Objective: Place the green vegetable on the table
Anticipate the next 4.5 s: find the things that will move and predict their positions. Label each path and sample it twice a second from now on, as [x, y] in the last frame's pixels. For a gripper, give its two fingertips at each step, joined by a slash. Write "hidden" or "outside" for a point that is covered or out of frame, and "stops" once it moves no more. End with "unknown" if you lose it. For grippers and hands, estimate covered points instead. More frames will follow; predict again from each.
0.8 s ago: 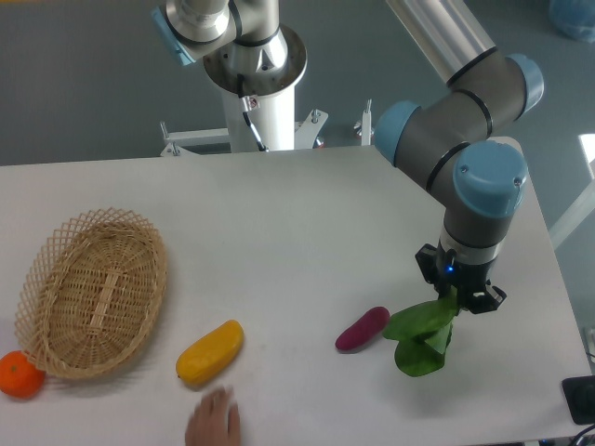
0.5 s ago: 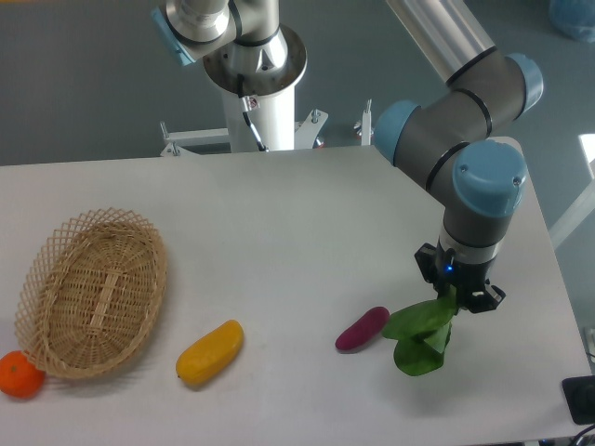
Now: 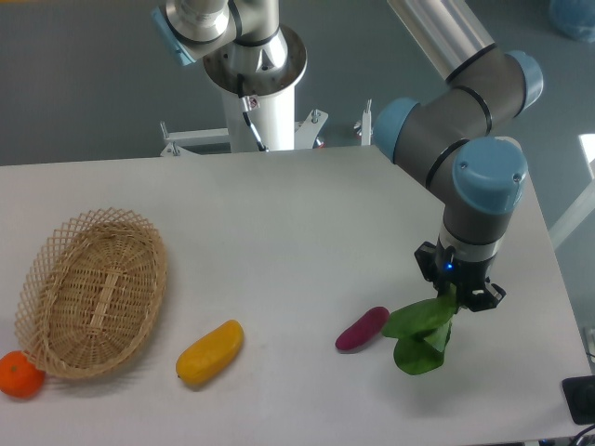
green bok choy: [428, 326] [423, 321] [407, 309] [357, 270] [326, 242] [313, 233] [301, 224] [292, 217] stops
gripper: [449, 311]/[435, 300] [449, 310]/[434, 300] [433, 300]/[420, 289] [377, 258]/[367, 247] [344, 232]/[336, 221] [322, 208]/[314, 196] [318, 211]/[298, 179] [341, 223]/[316, 189] [400, 263]/[368, 227] [470, 306]/[426, 269]

